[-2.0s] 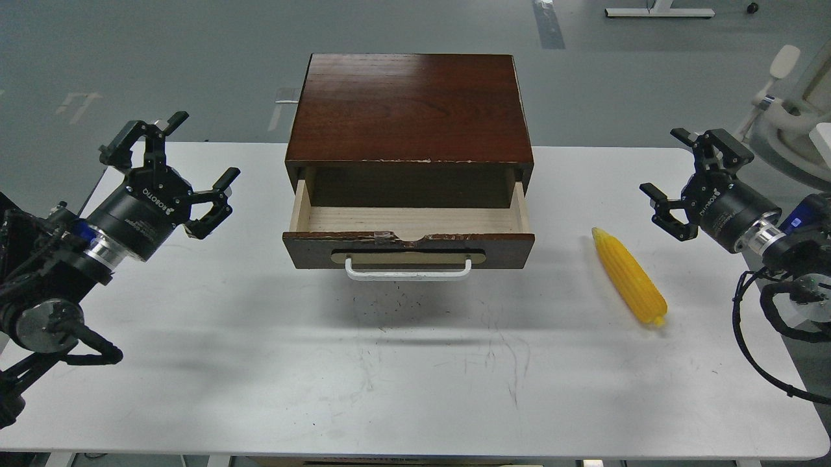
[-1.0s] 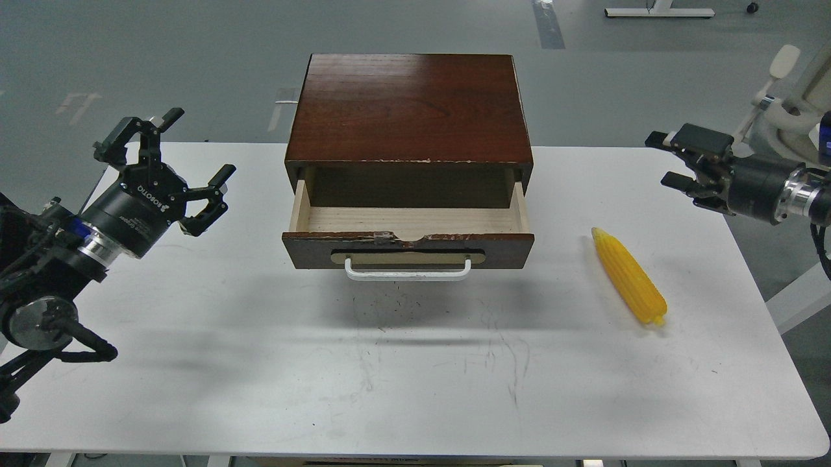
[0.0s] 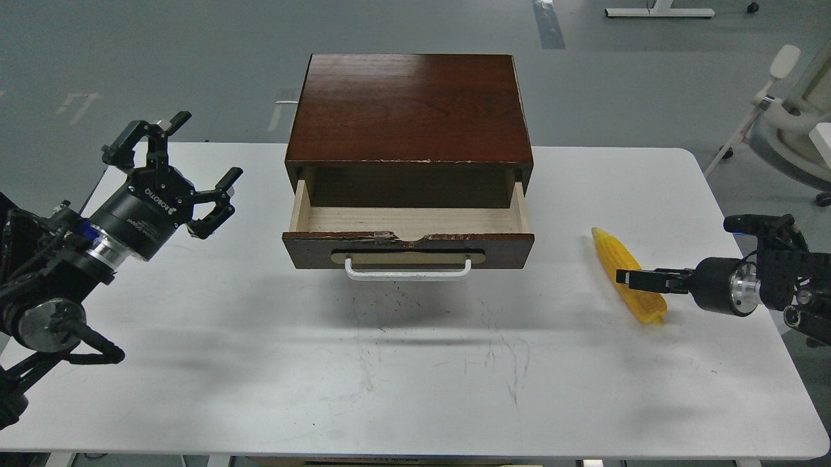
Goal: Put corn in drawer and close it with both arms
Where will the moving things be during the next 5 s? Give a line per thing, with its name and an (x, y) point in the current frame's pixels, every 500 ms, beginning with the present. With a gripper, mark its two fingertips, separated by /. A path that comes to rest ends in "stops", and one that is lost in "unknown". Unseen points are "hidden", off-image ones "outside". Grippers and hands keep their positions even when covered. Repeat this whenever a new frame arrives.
yellow corn cob: (630, 276) (626, 257) (592, 108) (460, 84) (416, 135) (407, 186) (404, 205) (416, 220) (419, 225) stops
robot's left gripper: (178, 110)/(230, 160) (179, 110)/(231, 160) (177, 107)/(229, 157) (169, 101)/(223, 152) (166, 99)/(220, 150) (163, 98)/(218, 150) (162, 98)/(217, 150) (161, 97)/(215, 148) (162, 98)/(216, 149) (145, 94)/(200, 146) (243, 57)/(252, 102)
robot's right gripper: (620, 276)/(647, 277) (625, 273)/(629, 273) (603, 110)/(608, 109) (465, 76)/(470, 72) (409, 148)/(413, 143) (416, 192)/(419, 186) (411, 229)/(424, 190) (398, 186)/(421, 137) (489, 34)/(516, 58) (615, 128)/(596, 173) (624, 156)/(600, 201)

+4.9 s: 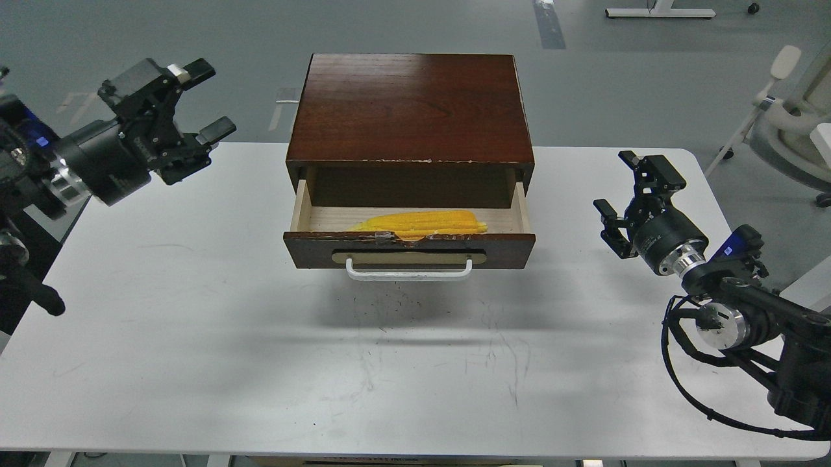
yellow corn cob: (419, 226) (419, 226) (419, 226) (419, 226) (419, 226) (419, 222) (417, 207) (416, 188) hidden hidden hidden
wooden drawer with white handle: (408, 231) (408, 231) (408, 231) (408, 231) (408, 231) (409, 227) (406, 213) (406, 196) (408, 181) (408, 175) (408, 171)
robot's left gripper: (209, 56)/(231, 110) (386, 233)/(373, 223) (403, 335)/(403, 335) (395, 294)/(395, 294) (384, 283)/(384, 283) (381, 274)/(381, 274) (377, 258)/(377, 258) (370, 233)/(370, 233) (367, 220)/(367, 220) (365, 208)/(365, 208) (364, 203)/(364, 203)
robot's right gripper: (624, 155)/(599, 199) (622, 162)/(599, 206) (624, 172)/(601, 216) (626, 177)/(603, 220) (627, 180)/(604, 223) (628, 184)/(606, 227) (628, 187)/(606, 230) (631, 192)/(608, 234) stops

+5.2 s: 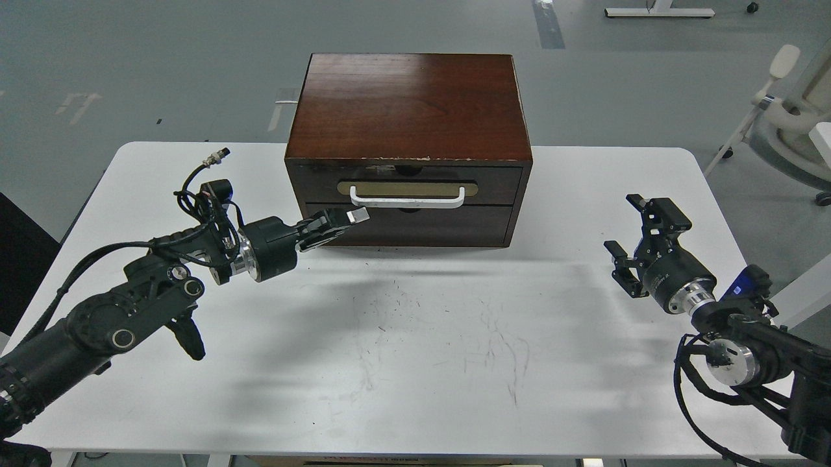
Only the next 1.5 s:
robot's left gripper: (364, 199)/(364, 199) (366, 234)/(366, 234) (276, 134)/(297, 183) (201, 166)/(238, 213)
robot's right gripper: (632, 197)/(609, 240) (633, 196)/(610, 239) (638, 185)/(613, 227) (630, 172)/(601, 215)

